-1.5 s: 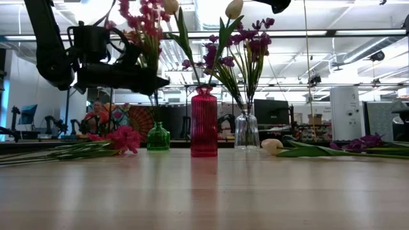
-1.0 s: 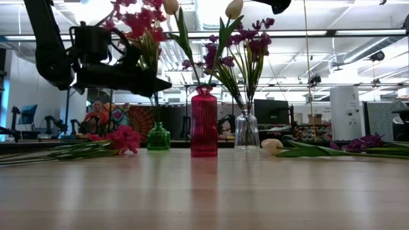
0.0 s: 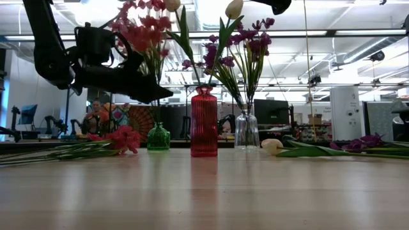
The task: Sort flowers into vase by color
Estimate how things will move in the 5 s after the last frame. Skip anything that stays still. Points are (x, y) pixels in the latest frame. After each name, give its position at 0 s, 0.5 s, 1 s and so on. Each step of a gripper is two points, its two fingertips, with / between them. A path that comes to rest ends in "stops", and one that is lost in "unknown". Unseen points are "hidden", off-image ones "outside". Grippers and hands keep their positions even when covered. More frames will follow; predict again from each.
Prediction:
pink flower bunch: (146, 52) (145, 54) (144, 56) (145, 63) (147, 82) (154, 136) (150, 138) stops
robot's left gripper: (164, 91)/(172, 94) (163, 92)/(171, 94) (163, 95)/(170, 97) (159, 96)/(166, 99) (159, 100)/(165, 103) (157, 102)/(164, 107) (157, 107)/(160, 107) (160, 120)/(169, 107) (157, 142)/(170, 136) (142, 133)/(151, 130) (124, 120)/(129, 114)

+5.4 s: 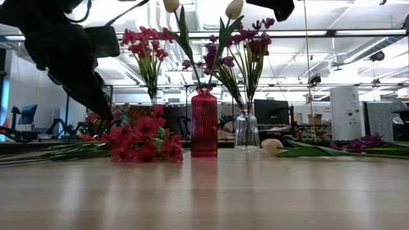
pink flower bunch: (148, 139) (148, 139) (148, 139) (148, 139) (148, 142) (148, 145) (148, 147) (147, 148) (139, 146) (129, 144) (119, 138)
pink flower bunch: (86, 146) (86, 146) (86, 146) (86, 146) (86, 146) (86, 146) (85, 146) (83, 147) (78, 147) (74, 147) (63, 147)
robot's left gripper: (110, 118)/(106, 111) (115, 103)/(100, 103) (142, 107)/(149, 103) (151, 99)/(160, 95) (155, 120)/(169, 120) (164, 141)/(179, 143) (161, 149)/(177, 151) (160, 153)/(176, 155) (159, 152)/(170, 153) (152, 147)/(157, 148) (145, 138)/(147, 139)
robot's right gripper: outside/(248, 1) (260, 28)/(264, 48) (290, 59)/(297, 76) (285, 55)/(292, 69) (282, 55)/(289, 68) stops

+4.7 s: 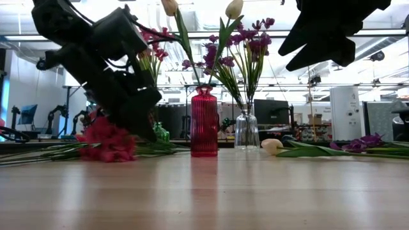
pink flower bunch: (125, 143) (114, 135) (102, 123) (83, 93) (65, 61) (59, 39) (79, 35) (98, 35) (104, 35) (113, 41) (172, 36)
pink flower bunch: (72, 148) (57, 147) (45, 147) stops
robot's left gripper: (150, 141)/(154, 141) (140, 134)/(141, 134) (125, 113)/(125, 113) (111, 83)/(111, 83) (77, 53)/(77, 53) (52, 16)/(52, 15) (71, 6)/(71, 5) outside outside outside outside
robot's right gripper: (281, 55)/(288, 67) (281, 55)/(287, 67) (281, 55)/(286, 66) (274, 44)/(275, 54) (266, 28)/(265, 38) (235, 7)/(235, 15) (185, 4)/(190, 16) (167, 26)/(176, 43) (169, 49)/(172, 54) (181, 61)/(181, 61) (185, 62)/(185, 62)

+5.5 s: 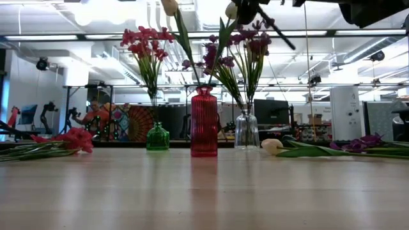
pink flower bunch: (256, 8) (284, 1) (264, 4) (262, 5) (260, 6) (262, 6) hidden hidden (162, 11) (159, 14) (155, 22)
robot's left gripper: outside outside outside outside outside outside outside outside outside outside (167, 29)/(167, 29)
robot's right gripper: outside outside outside outside outside outside outside outside (235, 1)/(236, 11) (231, 21)/(233, 30) (236, 28)/(237, 36)

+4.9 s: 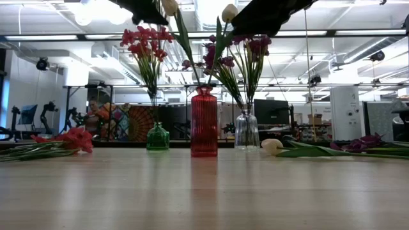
pink flower bunch: (156, 18) (150, 37) (147, 49) (150, 52) (151, 54) (151, 56) (152, 55) (153, 57) stops
robot's left gripper: (167, 24)/(167, 24) (165, 46)/(165, 46) (162, 48)/(162, 48) (160, 56)/(160, 56) (160, 61)/(160, 61) (159, 64)/(159, 64) (161, 61)/(161, 61) (161, 64)/(161, 64) stops
robot's right gripper: (234, 25)/(235, 33) (242, 34)/(242, 41) (249, 33)/(250, 42) (248, 32)/(250, 43) (248, 31)/(250, 43) (248, 32)/(250, 43) stops

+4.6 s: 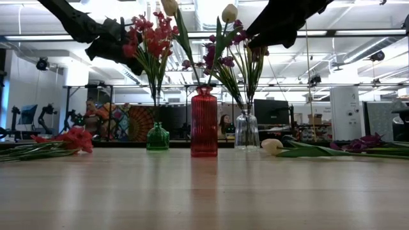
pink flower bunch: (153, 57) (152, 59) (150, 59) (150, 59) (150, 59) (150, 59) (151, 64) (152, 66) (156, 70) (157, 72) (157, 73)
robot's left gripper: (160, 65)/(160, 65) (160, 65)/(160, 65) (160, 66)/(160, 65) (160, 66)/(160, 66) (160, 66)/(160, 66) (160, 66)/(160, 66) (160, 67)/(160, 65) (161, 67)/(159, 64) (159, 73)/(158, 68) (147, 70)/(148, 65) (135, 57)/(137, 48)
robot's right gripper: (249, 35)/(251, 46) (249, 35)/(251, 46) (249, 35)/(251, 46) (249, 35)/(251, 46) (249, 35)/(251, 46) (249, 35)/(251, 46) (249, 35)/(251, 46) (249, 35)/(251, 46) (249, 35)/(251, 46) (250, 37)/(252, 47) (254, 41)/(256, 52)

